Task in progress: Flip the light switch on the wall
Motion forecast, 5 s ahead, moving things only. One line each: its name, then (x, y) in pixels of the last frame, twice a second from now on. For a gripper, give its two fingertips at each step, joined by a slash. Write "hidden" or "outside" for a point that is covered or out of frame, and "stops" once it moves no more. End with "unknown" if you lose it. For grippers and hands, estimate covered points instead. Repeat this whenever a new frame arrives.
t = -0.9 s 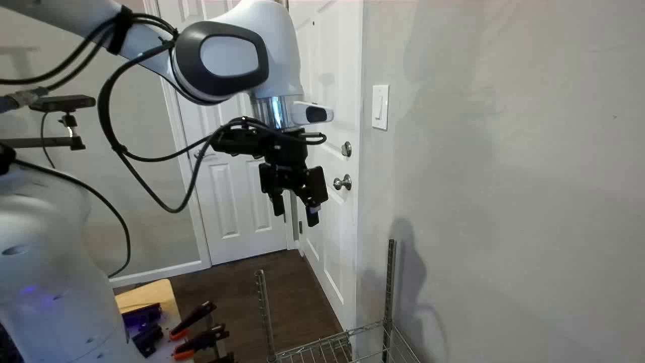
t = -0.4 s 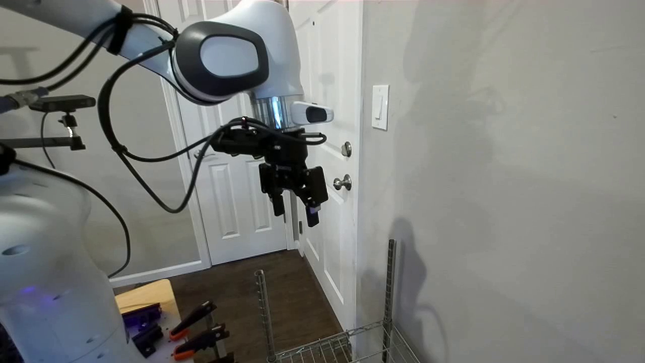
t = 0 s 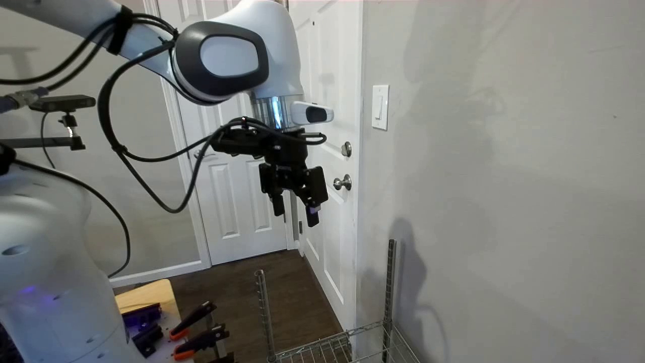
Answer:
gripper: (312, 225)/(282, 216) (312, 225)/(282, 216) (312, 223)/(281, 215) (316, 211)/(291, 207) (314, 205)/(305, 202) (314, 201)/(314, 201) (324, 180)/(323, 181) (339, 160)/(338, 160) (348, 145)/(347, 146) (357, 131)/(356, 132) (370, 122)/(369, 123)

